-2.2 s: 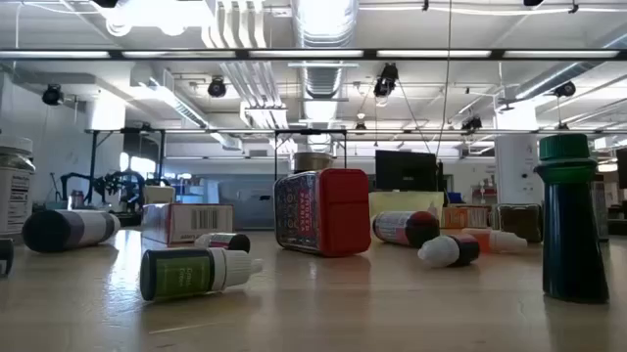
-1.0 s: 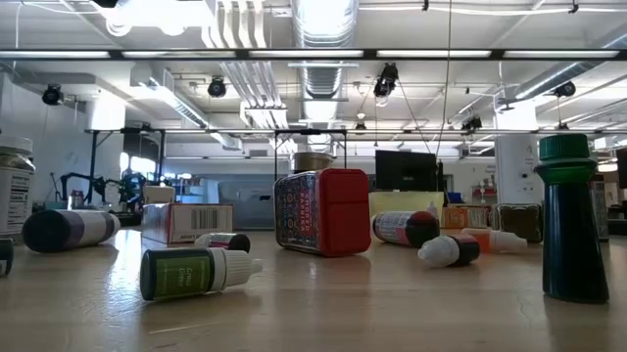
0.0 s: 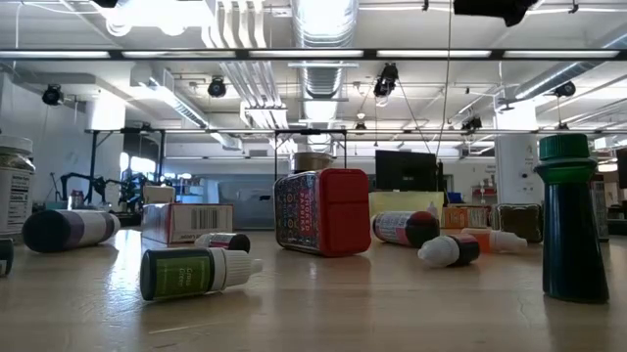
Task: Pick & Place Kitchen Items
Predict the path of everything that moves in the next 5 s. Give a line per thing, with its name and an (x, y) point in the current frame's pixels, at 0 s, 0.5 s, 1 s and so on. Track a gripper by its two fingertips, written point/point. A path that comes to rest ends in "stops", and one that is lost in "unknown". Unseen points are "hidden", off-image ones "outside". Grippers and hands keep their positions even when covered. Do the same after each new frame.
robot's right gripper: (449, 12)/(450, 18) (449, 60)/(450, 63) (518, 82)/(518, 84) (497, 79)/(495, 85) (468, 128)/(464, 131) (435, 165)/(432, 167) (425, 187)/(421, 187) (428, 201)/(424, 201) (431, 210)/(428, 210) (434, 216)/(431, 215) (431, 217)/(429, 217)

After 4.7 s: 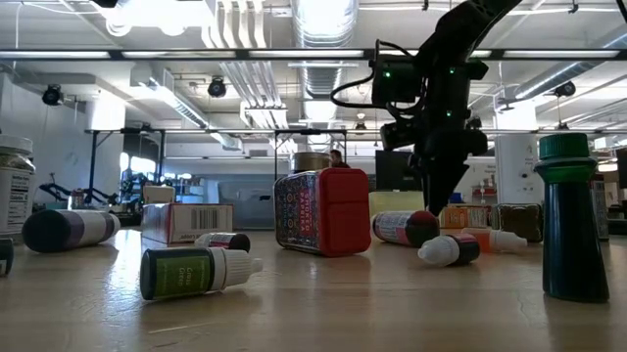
small dropper bottle with white cap: (432, 220) (432, 220) (421, 205) (405, 184) (389, 162) hidden hidden hidden hidden hidden hidden
robot's right gripper: (432, 217)/(429, 217) (431, 217)/(430, 216) (432, 217)/(430, 216) (427, 197)/(426, 197) (390, 148)/(390, 149) (378, 173)/(380, 174) (365, 195)/(367, 195) (370, 206)/(372, 206) (369, 214)/(371, 214) (369, 213)/(372, 214) (369, 194)/(373, 195)

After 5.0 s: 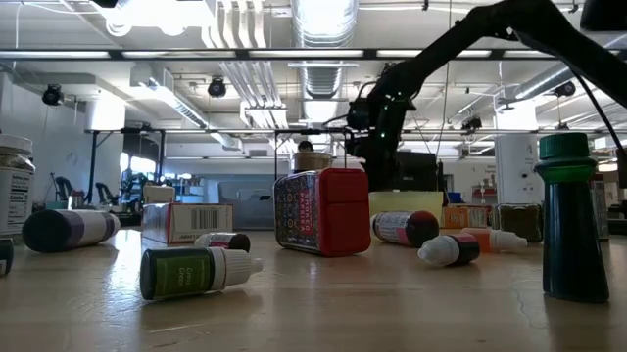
robot's right gripper: (369, 197)/(373, 197) (386, 152)/(388, 155) (420, 106)/(421, 109) (459, 109)/(459, 110) (443, 112)/(442, 115) (455, 111)/(454, 116) (477, 104)/(474, 108) (489, 97)/(485, 104) (490, 53)/(488, 55) (488, 69)/(485, 71) (488, 73)/(482, 78)

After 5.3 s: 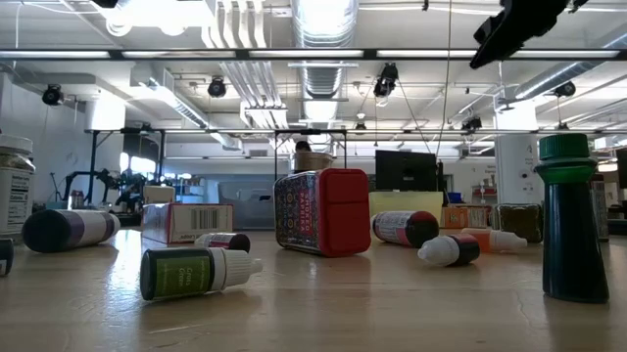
robot's right gripper: (481, 57)/(473, 64) (530, 16)/(522, 28) outside/(555, 6) outside/(548, 5) outside/(549, 3) (544, 15)/(545, 19) (546, 10)/(545, 13) (543, 46)/(542, 52) (547, 40)/(543, 50) stops

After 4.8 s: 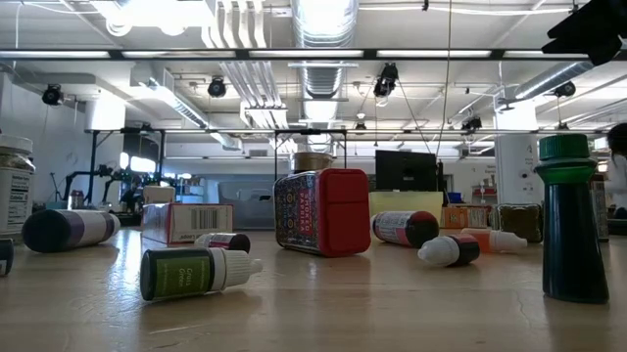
robot's left gripper: outside outside (185, 21)/(192, 17) (197, 35)/(209, 29) (240, 47)/(247, 43) (270, 93)/(274, 92) (279, 111)/(286, 106) (279, 117)/(286, 109) (293, 153)/(300, 150) (303, 159)/(311, 157) (306, 163)/(314, 161)

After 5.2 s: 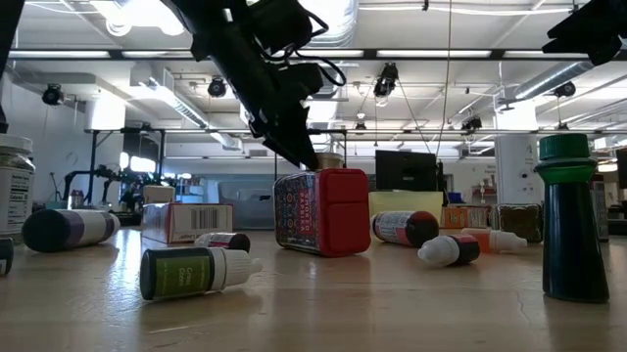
spice jar with metal lid: (320, 196) (320, 196) (321, 196) (322, 196) (323, 196) (323, 196) (322, 189) (310, 154) (286, 136) (280, 158) (281, 179)
robot's left gripper: (306, 163)/(314, 161) (305, 163)/(314, 161) (315, 158)/(326, 155) (321, 170)/(332, 170) (322, 171)/(333, 170) (323, 171)/(333, 170) (322, 171)/(333, 170) (305, 124)/(317, 121) (273, 121)/(288, 118) (272, 144)/(288, 143) (271, 166)/(288, 166)

